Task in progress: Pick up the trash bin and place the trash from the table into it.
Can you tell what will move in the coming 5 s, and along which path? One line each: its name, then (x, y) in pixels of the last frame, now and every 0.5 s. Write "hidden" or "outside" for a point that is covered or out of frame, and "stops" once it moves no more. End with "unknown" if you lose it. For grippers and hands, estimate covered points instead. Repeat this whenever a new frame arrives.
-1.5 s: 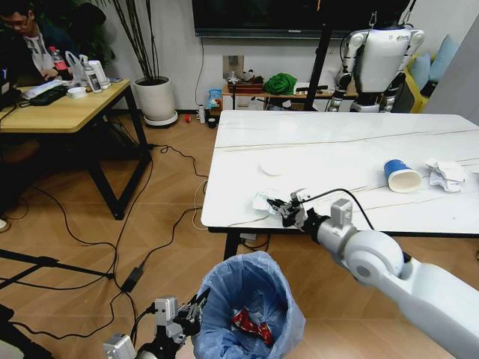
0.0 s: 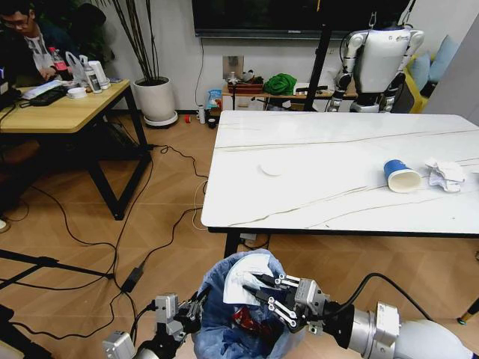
trash bin with blue liner: (249, 308) (248, 309) (247, 309) (247, 313) (244, 310) (242, 307) (241, 306) (240, 305) (239, 304) (239, 304) (243, 310)
light blue face mask: (247, 279) (249, 298) (243, 297) (243, 299) (240, 298) (237, 295) (237, 294) (237, 293) (236, 292) (236, 292) (240, 298)
white plastic cup lid: (272, 168) (272, 168) (272, 168) (272, 168) (272, 168) (272, 168) (272, 168) (272, 168) (273, 167) (275, 165) (280, 159)
crushed red can: (253, 325) (252, 326) (250, 325) (250, 329) (247, 327) (245, 324) (244, 323) (244, 322) (244, 321) (244, 321) (247, 328)
robot's left gripper: (204, 293) (203, 294) (201, 294) (201, 298) (198, 298) (195, 296) (195, 294) (194, 294) (194, 293) (194, 293) (197, 296)
robot's right gripper: (256, 283) (260, 289) (292, 217) (305, 179) (284, 168) (267, 169) (272, 167) (269, 167) (270, 174) (272, 176) (284, 167)

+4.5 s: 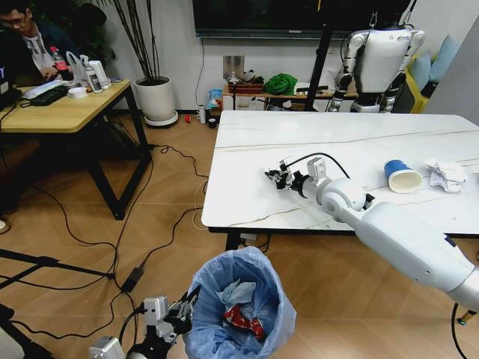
white plastic cup lid: (275, 165) (280, 159) (268, 187) (258, 239) (251, 295) (246, 330) (244, 332) (245, 330) stops
robot's right gripper: (272, 176) (284, 167) (264, 192) (249, 245) (240, 274) (244, 273) (285, 200) (368, 165) (384, 175) (393, 180) (396, 180)

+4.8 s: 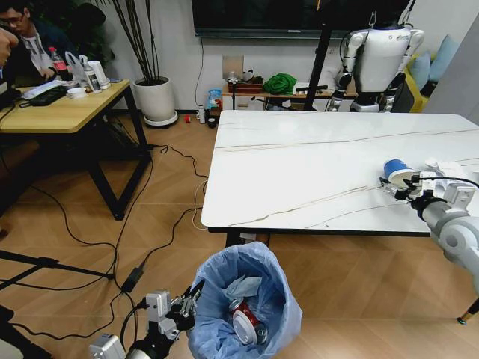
blue paper cup: (402, 176) (403, 176) (399, 174) (323, 209) (247, 244) (239, 281) (244, 302) stops
crumpled white paper: (446, 176) (446, 176) (446, 176) (446, 176) (446, 176) (446, 176) (446, 176) (446, 176) (446, 176) (446, 176) (432, 176)
robot's right gripper: (396, 181) (395, 181) (395, 181) (324, 168) (270, 260) (269, 280) (303, 181) (376, 167) (435, 191) (476, 227) (473, 232)

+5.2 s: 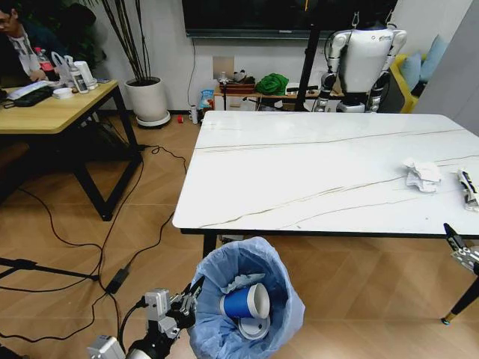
white plastic cup lid: (254, 325) (254, 326) (254, 326) (254, 326) (254, 326) (256, 329) (257, 333) (256, 337) (253, 336) stops
blue paper cup: (245, 302) (246, 303) (246, 303) (246, 303) (246, 303) (247, 306) (249, 309) (248, 312) (245, 311) stops
yellow snack wrapper: hidden hidden (474, 186) (460, 187) (440, 188) (422, 187) (404, 187) stops
long black and white wrapper: (469, 189) (451, 190) (426, 191) (403, 192) (382, 193) (363, 194) (344, 194) stops
crumpled white paper: (423, 176) (406, 177) (383, 177) (361, 178) (341, 179) (323, 179) (305, 179) stops
robot's left gripper: (198, 284) (198, 285) (198, 285) (198, 285) (198, 286) (200, 288) (201, 290) (201, 293) (198, 293) stops
robot's right gripper: (473, 233) (472, 233) (473, 232) (473, 233) (472, 234) (471, 233) (466, 229) (434, 202) (425, 193) (421, 196) (411, 198)

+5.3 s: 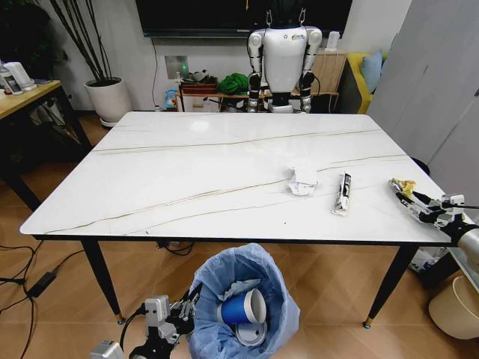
trash bin with blue liner: (243, 302) (244, 302) (244, 301) (249, 302) (254, 303) (254, 306) (247, 315) stops
light blue face mask: (241, 289) (242, 290) (242, 289) (246, 292) (249, 295) (251, 297) (244, 305) (240, 313) (242, 310) stops
white plastic cup lid: (251, 331) (252, 332) (252, 331) (259, 333) (266, 335) (267, 338) (259, 346) (253, 352) (255, 350) stops
blue paper cup: (242, 308) (244, 308) (244, 306) (250, 311) (255, 315) (256, 316) (246, 325) (241, 332) (242, 330) stops
yellow snack wrapper: (403, 187) (400, 182) (347, 199) (291, 260) (272, 298) (261, 331) (248, 347) (242, 353) (244, 351) stops
robot's left gripper: (196, 291) (196, 292) (197, 290) (200, 293) (204, 295) (206, 298) (201, 306) (195, 311) stops
robot's right gripper: (410, 197) (411, 195) (371, 195) (303, 280) (298, 300) (299, 301) (327, 192) (358, 192) (353, 198) (346, 205) (345, 205)

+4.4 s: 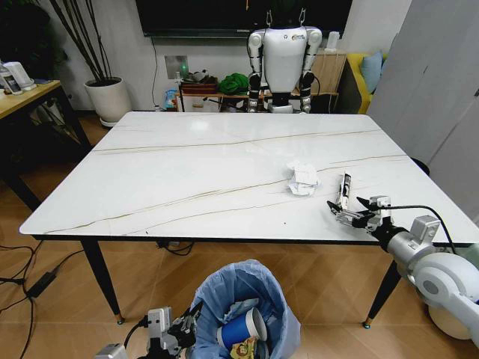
long black and white wrapper: (342, 194) (345, 190) (335, 186) (343, 161) (302, 223) (260, 286) (255, 299) (260, 301) (257, 301) stops
robot's right gripper: (347, 202) (344, 206) (346, 205) (362, 172) (297, 253) (307, 280) (305, 278) (327, 180) (327, 175) (308, 177) (308, 177)

